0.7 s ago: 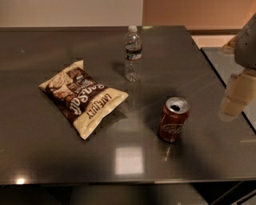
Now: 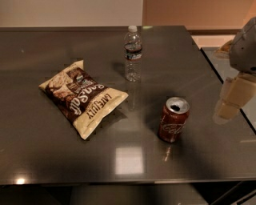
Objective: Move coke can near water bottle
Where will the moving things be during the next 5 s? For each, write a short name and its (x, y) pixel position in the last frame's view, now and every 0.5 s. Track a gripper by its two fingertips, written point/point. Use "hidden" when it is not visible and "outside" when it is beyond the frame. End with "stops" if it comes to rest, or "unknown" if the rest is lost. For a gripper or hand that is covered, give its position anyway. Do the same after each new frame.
red coke can: (174, 120) (174, 120) (174, 120) (174, 120) (173, 119) (173, 113) (174, 100) (171, 87) (167, 78) (164, 74) (159, 70)
robot gripper: (214, 54)/(218, 121) (197, 68)/(205, 133) (186, 78)/(195, 139) (178, 87)/(186, 142) (175, 95)/(180, 134) (175, 96)/(176, 121) (177, 83)/(176, 106) (174, 72)/(172, 92) (170, 64)/(168, 82) (166, 60)/(164, 76) (161, 56)/(158, 72)

